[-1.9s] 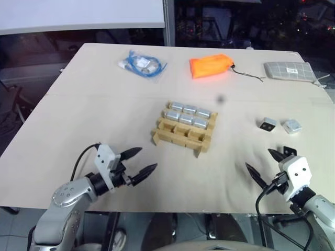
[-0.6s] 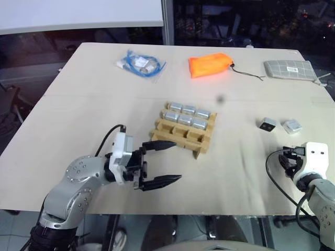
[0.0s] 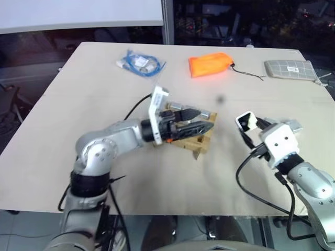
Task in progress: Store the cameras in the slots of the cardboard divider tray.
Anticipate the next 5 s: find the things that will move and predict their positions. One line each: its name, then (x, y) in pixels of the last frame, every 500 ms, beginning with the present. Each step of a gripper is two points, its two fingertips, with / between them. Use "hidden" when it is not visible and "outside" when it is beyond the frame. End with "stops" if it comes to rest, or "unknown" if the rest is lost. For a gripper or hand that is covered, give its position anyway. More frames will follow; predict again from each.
small silver and black camera: (247, 122) (224, 117) (200, 117) (176, 117) (167, 120) (168, 122) (170, 124) stops
left gripper: (201, 112)/(214, 124) (219, 115)/(226, 118) (198, 114)/(203, 119) (176, 112)/(181, 121) (169, 113)/(172, 125) (169, 112)/(168, 131) (169, 109)/(165, 133) (171, 113)/(169, 129) (170, 115)/(171, 123) (170, 115)/(172, 127) (169, 116)/(173, 129)
right gripper: (239, 129)/(253, 117) (216, 127)/(230, 110) (214, 137)/(230, 116) (213, 147)/(231, 122) (214, 149)/(234, 124) (214, 148)/(234, 124) (215, 146)/(235, 123) (216, 147)/(236, 125) stops

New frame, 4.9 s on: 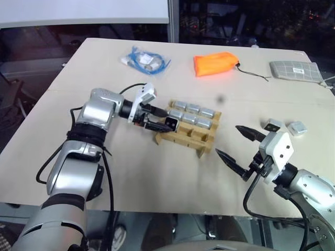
small silver and black camera: (172, 124) (173, 127) (173, 126) (172, 126) (172, 128) (171, 129) (169, 129) (166, 129) (168, 129) hidden hidden
small silver camera in clear wrap: (297, 128) (297, 128) (297, 128) (297, 128) (297, 128) (297, 128) (294, 127) (292, 125) (292, 122) (251, 121) (218, 119)
left gripper: (169, 115)/(173, 130) (171, 118)/(174, 127) (172, 117)/(176, 127) (171, 118)/(176, 129) (172, 110)/(176, 127) (178, 110)/(185, 133) (183, 120)/(192, 147) (182, 126)/(190, 154) (181, 118)/(191, 143) (202, 111)/(211, 121) (210, 109)/(216, 111)
right gripper: (215, 149)/(235, 126) (216, 151)/(236, 128) (216, 150)/(236, 128) (216, 150)/(236, 128) (223, 141)/(244, 122) (247, 131)/(268, 118) (280, 126)/(299, 119) (284, 126)/(303, 120) (282, 125)/(299, 117) (242, 127)/(254, 112) (215, 130)/(227, 110)

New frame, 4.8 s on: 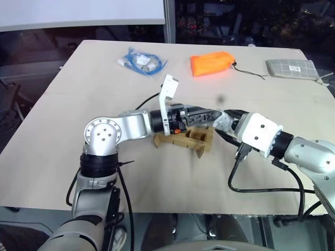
small silver camera in clear wrap: (223, 122) (209, 115) (196, 108) (186, 124) (185, 128) (185, 131) (185, 133) (185, 133) (185, 133) (185, 131) (184, 129)
left gripper: (215, 111)/(222, 113) (203, 105)/(208, 109) (191, 99)/(195, 104) (187, 118)/(185, 126) (186, 119)/(182, 131) (186, 119)/(179, 136) (188, 115)/(179, 138) (190, 122)/(184, 142) (191, 128)/(187, 140) (189, 126)/(186, 136) (186, 123)/(185, 132)
right gripper: (215, 130)/(224, 110) (216, 130)/(230, 109) (217, 131)/(237, 107) (229, 150)/(249, 127) (228, 151)/(248, 128) (227, 153)/(247, 130) (226, 151)/(246, 130) stops

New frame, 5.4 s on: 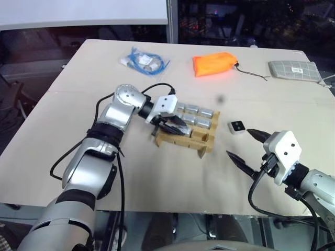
small silver and black camera: (237, 128) (234, 127) (235, 127) (235, 126) (222, 121) (214, 120) (211, 119) (202, 125) (199, 135) (197, 136) (196, 136)
left gripper: (187, 125)/(185, 134) (186, 115)/(184, 138) (164, 128)/(172, 153) (164, 126)/(172, 151) (194, 111)/(205, 125) (215, 110)/(221, 112) (211, 109)/(216, 111) (204, 112)/(208, 123) (204, 124)/(206, 137) (187, 89)/(196, 106) (164, 85)/(177, 99)
right gripper: (226, 151)/(246, 130) (226, 139)/(247, 123) (227, 131)/(242, 123) (230, 132)/(242, 123) (216, 129)/(229, 116) (207, 129)/(220, 113) (206, 128)/(218, 111) (222, 147)/(243, 125) (235, 156)/(258, 135) (234, 146)/(258, 127) (237, 134)/(260, 118)

